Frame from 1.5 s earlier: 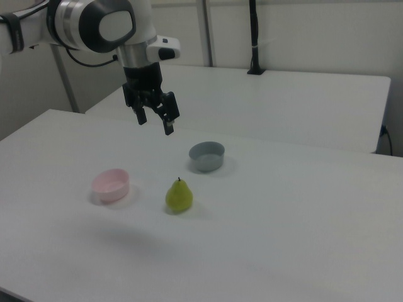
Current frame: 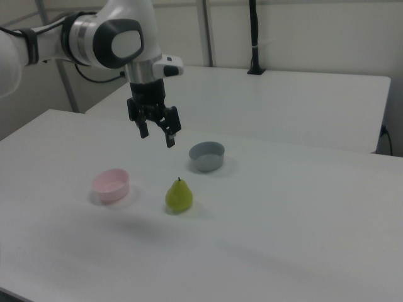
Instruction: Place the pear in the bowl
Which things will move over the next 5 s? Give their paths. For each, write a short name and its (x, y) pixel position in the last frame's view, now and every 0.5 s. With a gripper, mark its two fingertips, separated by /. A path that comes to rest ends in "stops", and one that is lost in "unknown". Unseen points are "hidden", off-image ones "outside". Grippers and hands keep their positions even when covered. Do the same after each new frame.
green pear: (179, 196) (179, 196) (179, 196) (179, 196) (181, 193) (172, 171) (156, 155) (129, 155) (103, 154) (107, 164) (111, 175)
gripper: (171, 145)/(147, 137) (177, 168)/(152, 162) (189, 192)/(164, 188) (188, 200)/(167, 197) (189, 197)/(169, 194) (181, 165)/(159, 162) (162, 154)/(140, 152) (115, 147)/(95, 147) (110, 156)/(90, 155) (117, 172)/(98, 171) (119, 177)/(100, 177)

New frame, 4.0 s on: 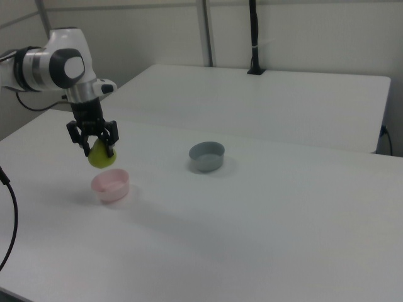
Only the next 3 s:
green pear: (102, 154) (107, 165) (111, 175) (110, 179) stops
gripper: (110, 156)/(90, 156) (118, 172)/(98, 172) (119, 177)/(100, 177) (122, 176)/(97, 175) (121, 171)/(96, 170) (122, 139)/(97, 138) (140, 125)/(115, 121)

